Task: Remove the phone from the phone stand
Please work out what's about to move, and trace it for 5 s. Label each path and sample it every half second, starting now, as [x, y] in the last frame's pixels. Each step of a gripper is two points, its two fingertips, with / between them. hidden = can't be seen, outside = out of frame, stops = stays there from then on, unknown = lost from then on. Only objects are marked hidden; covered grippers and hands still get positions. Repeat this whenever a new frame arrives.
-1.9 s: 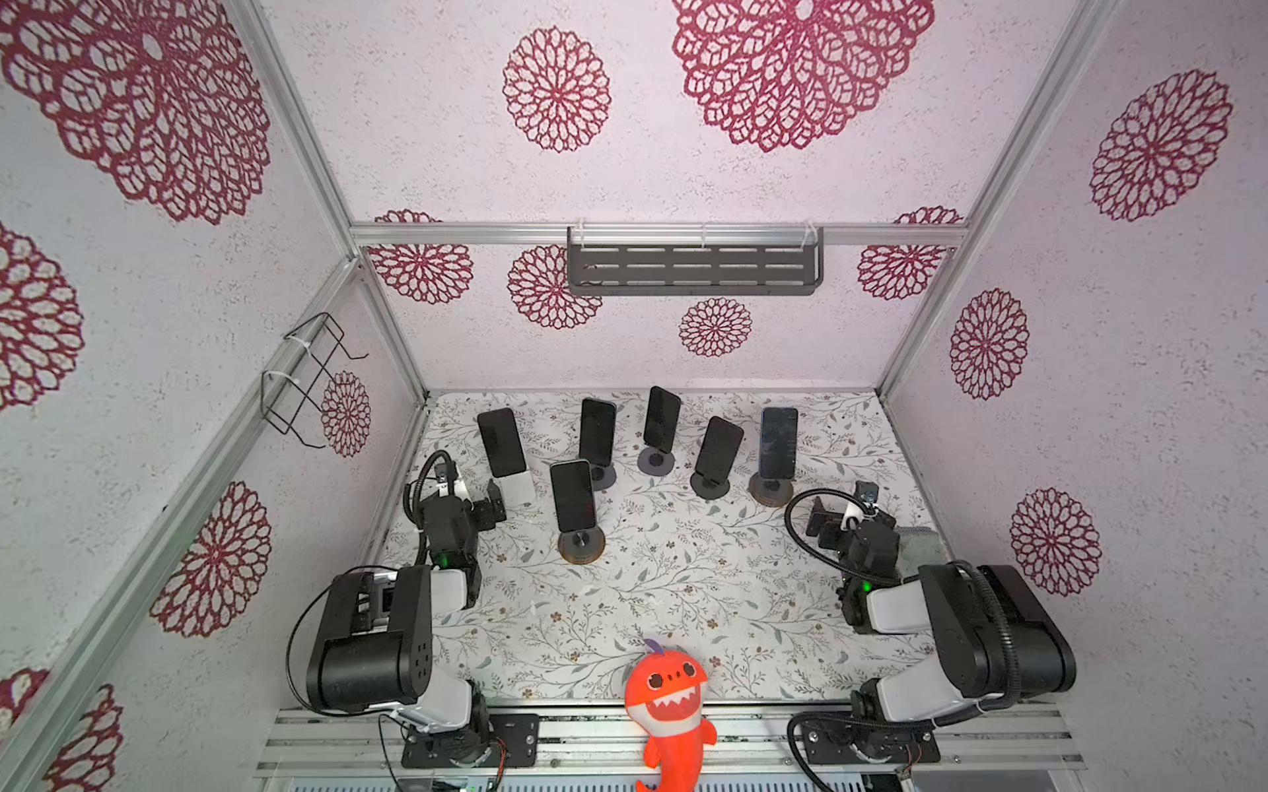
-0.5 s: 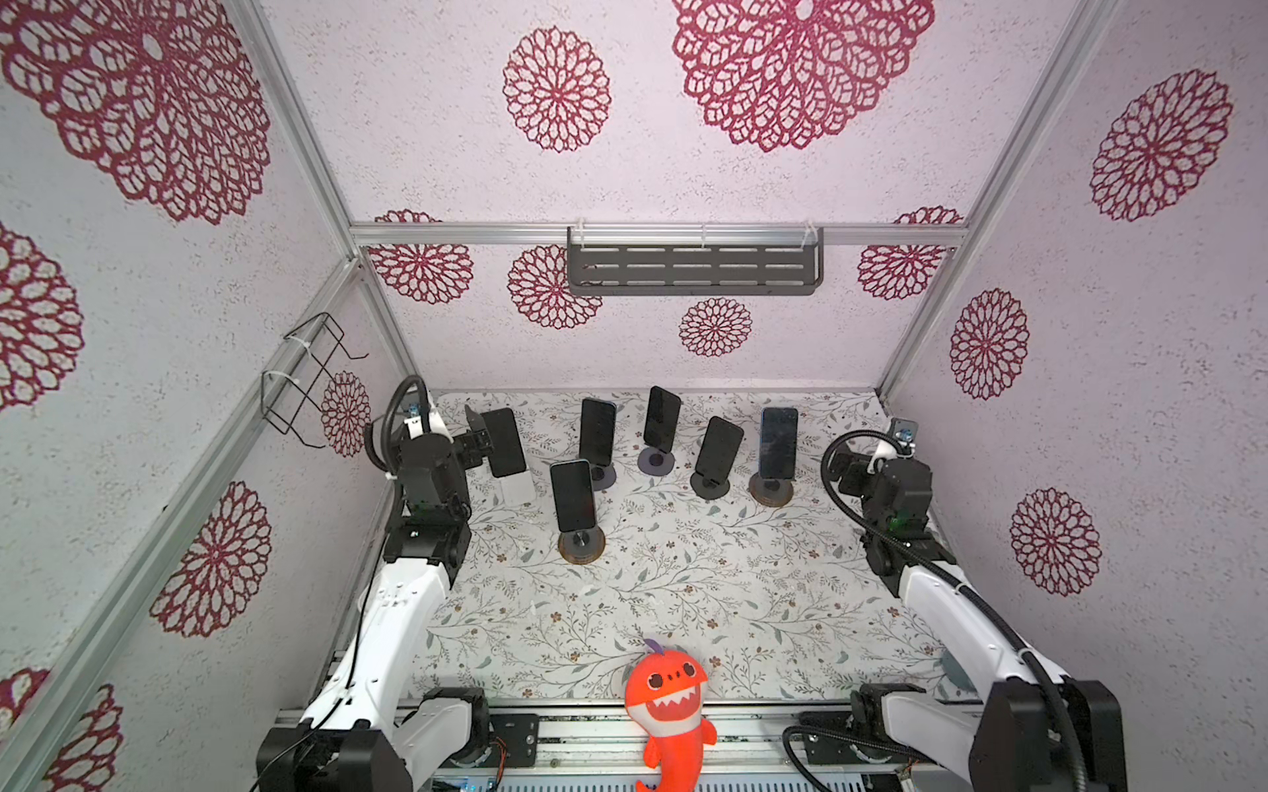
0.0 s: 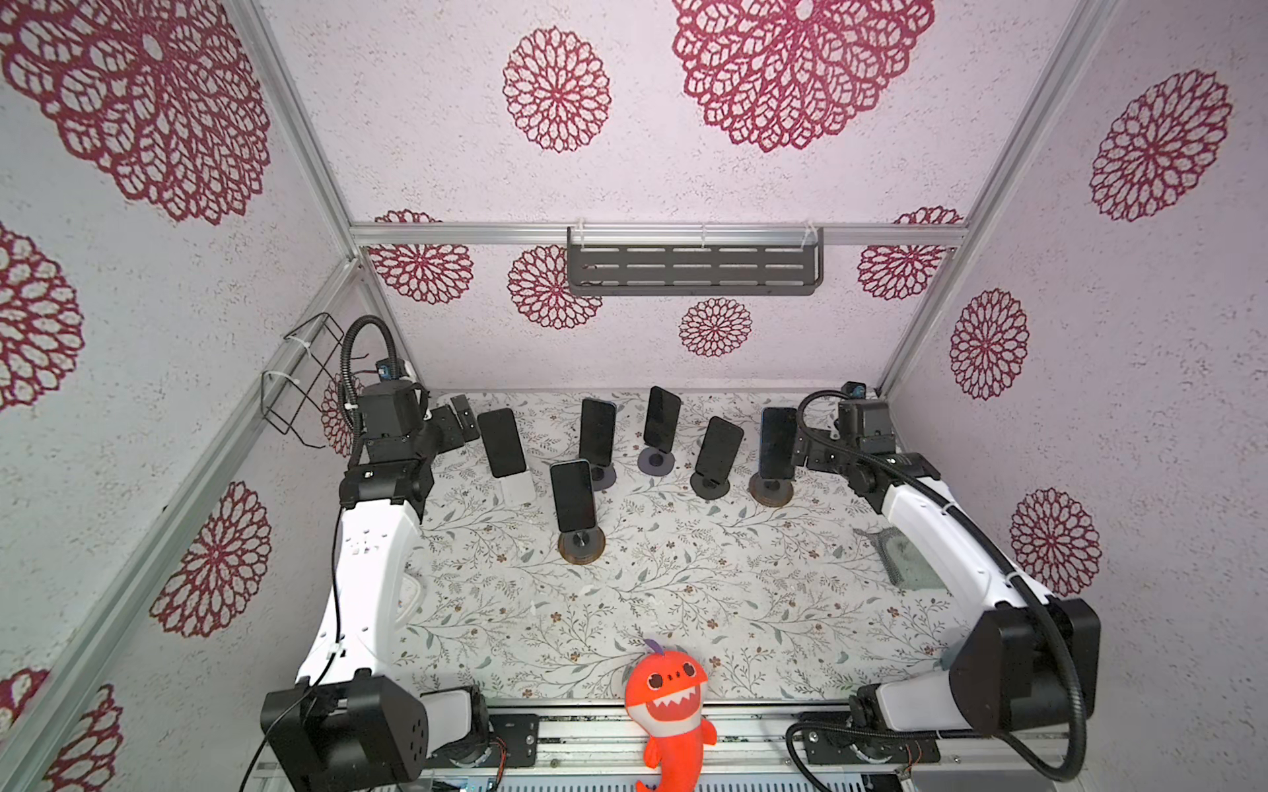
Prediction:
dark blue smartphone: [779, 442] [779, 442] [779, 442] [779, 442] [779, 442] [779, 442] [783, 442] [790, 438] [779, 494] [771, 551] [768, 568]
robot's left gripper: [413, 424]/[468, 406] [433, 452]/[483, 434] stops
robot's right gripper: [799, 441]/[851, 450] [771, 446]/[819, 451] [762, 436]/[809, 438] [758, 438]/[804, 440] [760, 437]/[797, 439] [762, 437]/[796, 439] [767, 437]/[802, 439] [774, 430]/[811, 433] [774, 462]/[814, 463] [753, 562]/[792, 562] [749, 562]/[786, 564]

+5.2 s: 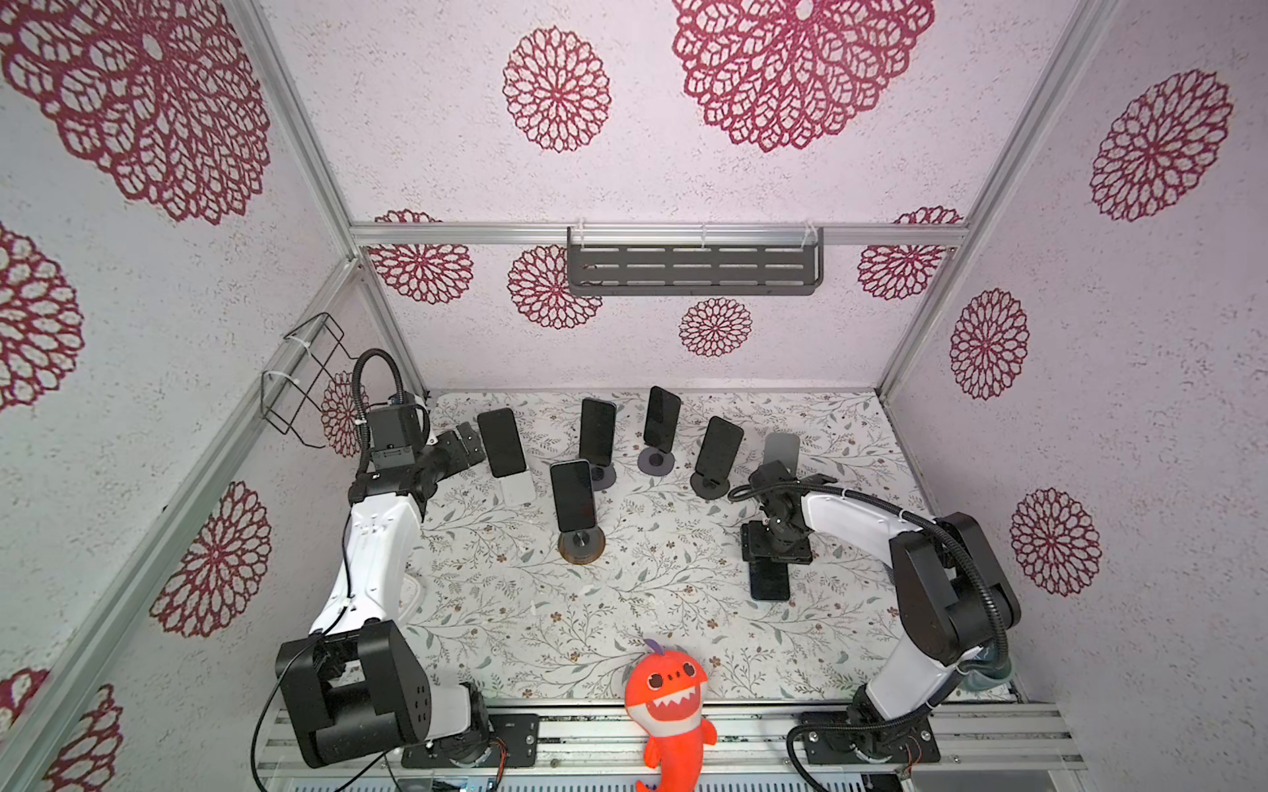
robot's left gripper: [433, 459]/[479, 437] [432, 459]/[478, 437] [432, 457]/[481, 439] [502, 455]/[558, 444] [536, 465]/[588, 454] [543, 470]/[594, 462] [543, 470]/[594, 462] [546, 472]/[592, 465] stops
robot's right gripper: [748, 557]/[787, 560] [747, 557]/[788, 559] [745, 549]/[794, 552] [746, 528]/[796, 533] [745, 521]/[795, 527] [746, 524]/[796, 530] [745, 524]/[795, 531] [746, 526]/[795, 533] [746, 524]/[796, 530] [746, 524]/[796, 530] [730, 513]/[773, 516]

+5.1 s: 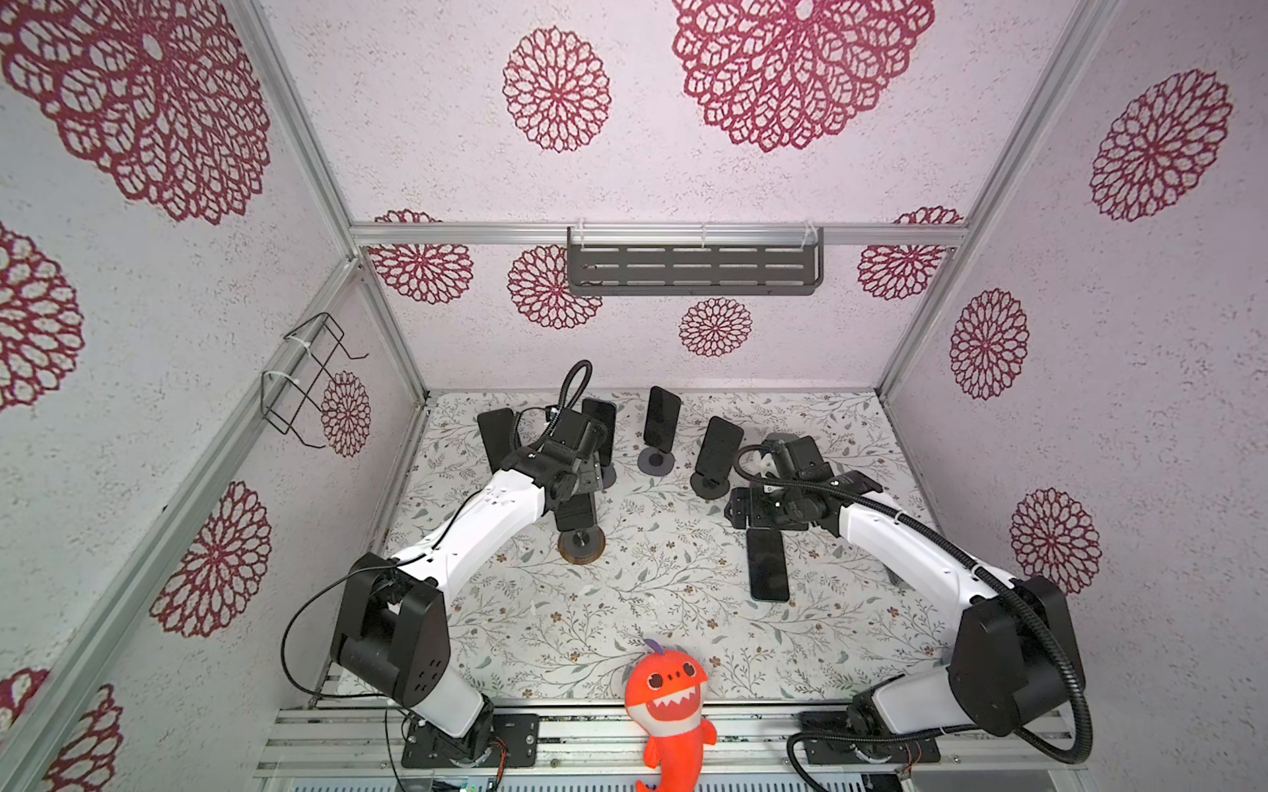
black smartphone: [573, 495] [581, 485] [601, 482] [608, 483] [611, 486] [614, 489] [648, 498] [716, 525] [743, 552] [740, 559] [735, 564]
robot's left gripper: [548, 476]/[586, 470] [550, 466]/[589, 459] [579, 457]/[615, 448] [588, 461]/[623, 451] [591, 456]/[626, 446] [591, 455]/[627, 443] [580, 448]/[625, 433] [630, 450]/[677, 440] [681, 499]/[722, 487] [695, 520]/[734, 504] [699, 529]/[737, 511]
robot's right gripper: [726, 513]/[769, 515] [691, 500]/[725, 497] [653, 473]/[669, 466] [624, 478]/[641, 467] [621, 475]/[631, 468] [621, 473]/[624, 471] [640, 491]/[643, 490] [746, 521]/[750, 521] [757, 551]/[760, 552] stops

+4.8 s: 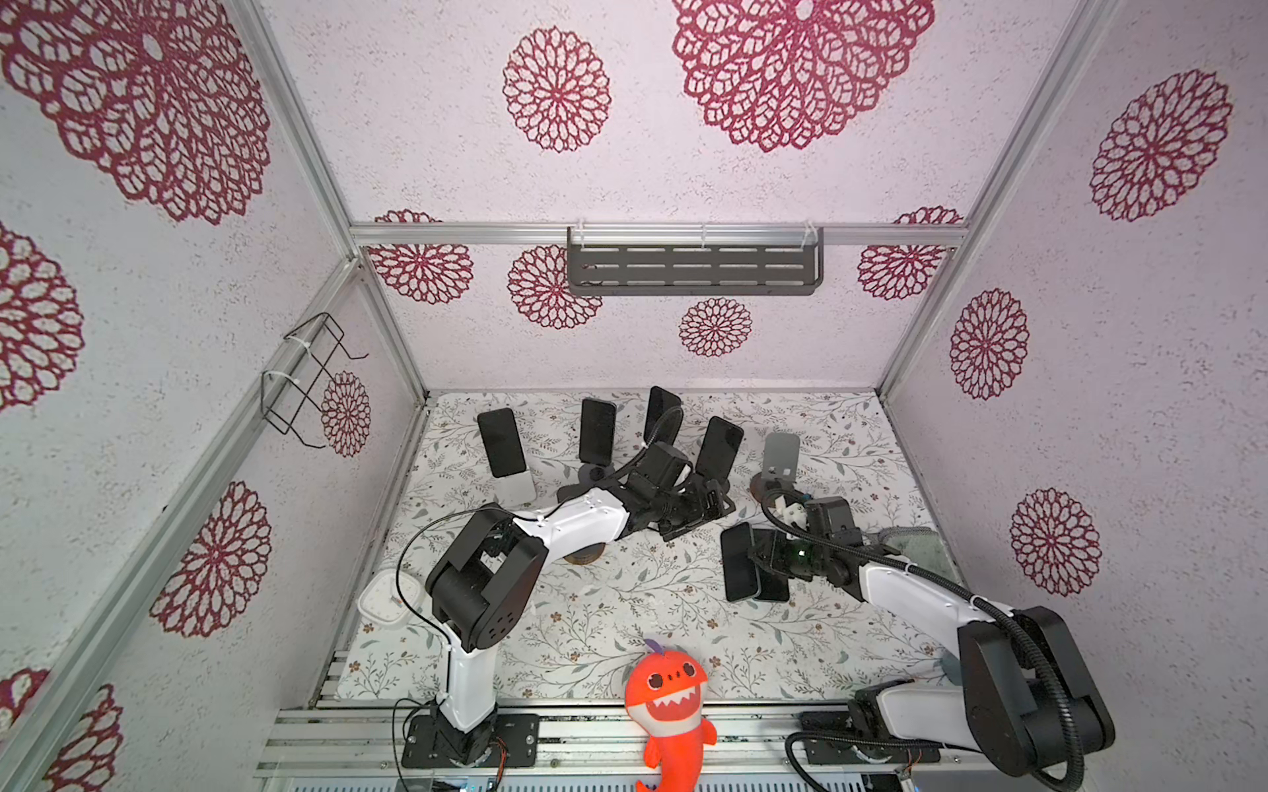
robot's left gripper: [697, 526]/[735, 508] [696, 536]/[734, 518] [698, 544]/[736, 526] [699, 545]/[737, 527] [699, 541]/[737, 522] [690, 550]/[727, 529] [695, 550]/[731, 528] [708, 539]/[744, 517] [696, 522]/[738, 508] [674, 426]/[724, 431] [678, 391]/[726, 407]
robot's right gripper: [749, 553]/[755, 555] [752, 555]/[759, 558] [782, 551]/[796, 557] [768, 544]/[784, 549] [761, 533]/[777, 536] [737, 577]/[753, 580] [733, 579]/[748, 583] [758, 564]/[774, 569] [775, 556]/[794, 563] [779, 540]/[810, 552] [772, 540]/[813, 556]

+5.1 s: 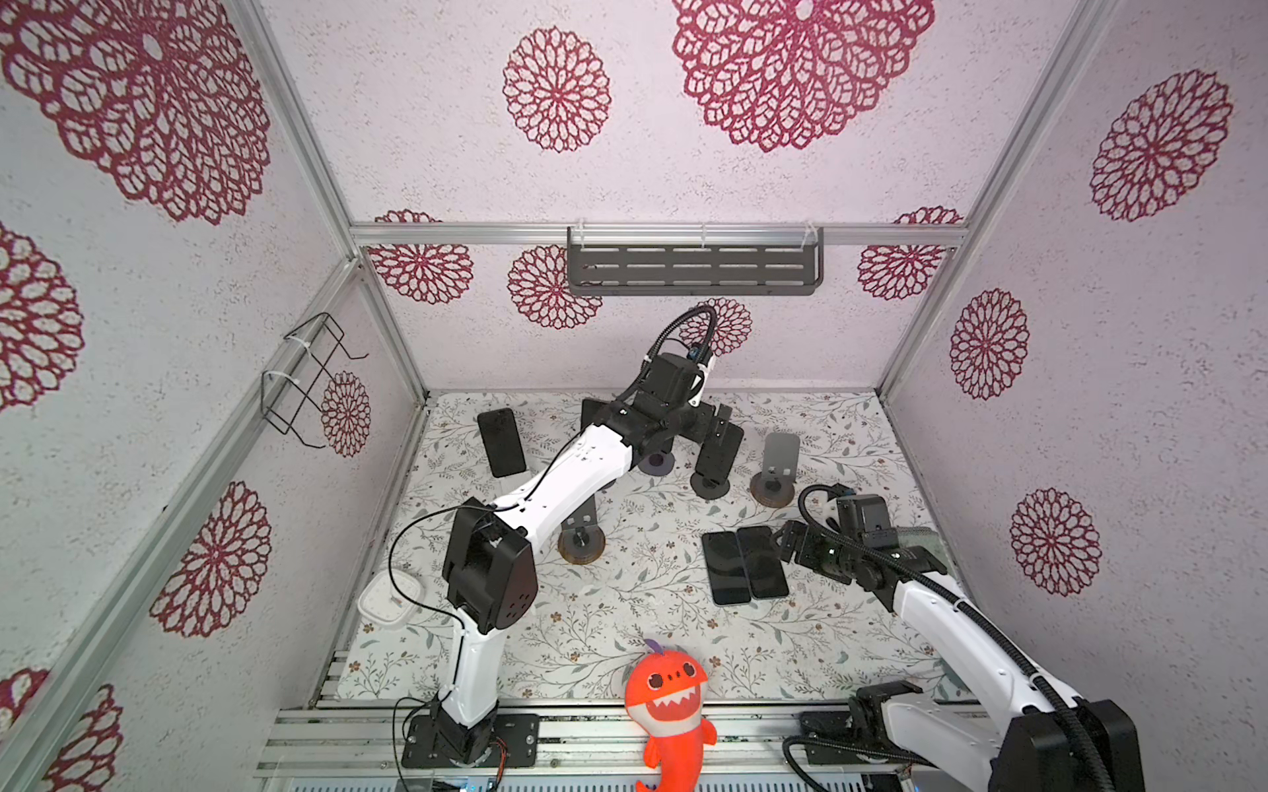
robot's left gripper: [684, 399]/[730, 417] [697, 419]/[740, 441] [701, 429]/[743, 449] [707, 432]/[746, 449] [710, 431]/[744, 445] [708, 433]/[742, 447] [693, 434]/[737, 451] [666, 435]/[713, 453] [661, 457]/[706, 473] stops
robot's right gripper: [773, 540]/[813, 556] [773, 541]/[813, 557] [773, 541]/[813, 557] [773, 541]/[814, 557] [774, 539]/[815, 555] [775, 539]/[815, 555] [768, 521]/[807, 530] [767, 429]/[787, 431] [745, 429]/[767, 429] [736, 428]/[749, 427] [737, 430]/[744, 430]

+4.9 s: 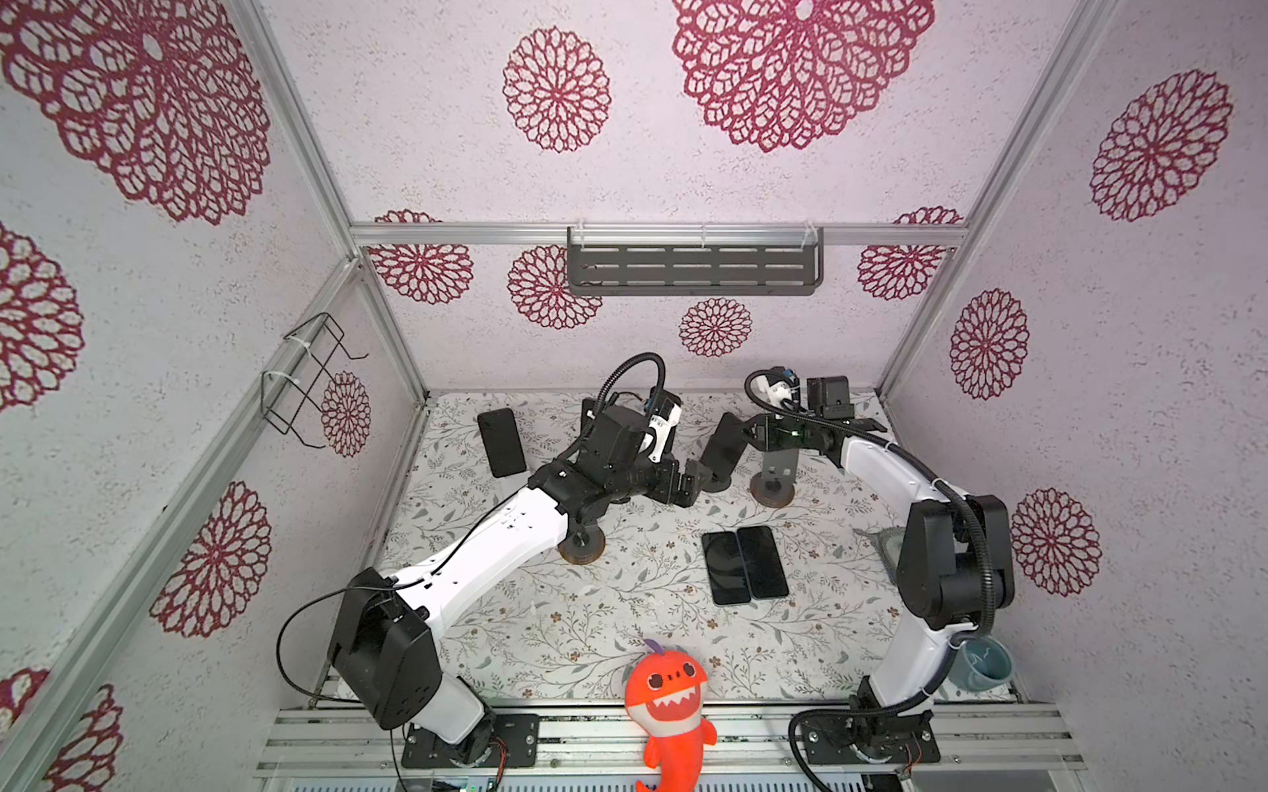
black smartphone: [725, 444] [725, 445] [727, 453] [709, 480] [703, 493] [700, 498] [696, 502] [693, 505] [680, 523] [681, 548] [684, 566]
robot's left gripper: [666, 460]/[710, 475] [663, 457]/[708, 472] [677, 447]/[721, 472] [683, 470]/[723, 500] [683, 481]/[721, 512] [684, 484]/[718, 510] [686, 483]/[721, 509] [688, 486]/[719, 507] [665, 513]/[702, 518] [667, 554]/[704, 547] [666, 567]/[702, 559]
robot's right gripper: [738, 429]/[744, 429] [742, 433]/[746, 432] [743, 438]/[748, 438] [724, 466]/[728, 466] [717, 469]/[721, 469] [715, 473]/[720, 473] [712, 471]/[716, 471] [709, 470]/[718, 471] [724, 482]/[753, 485] [768, 509]/[803, 516] [776, 513]/[812, 521]

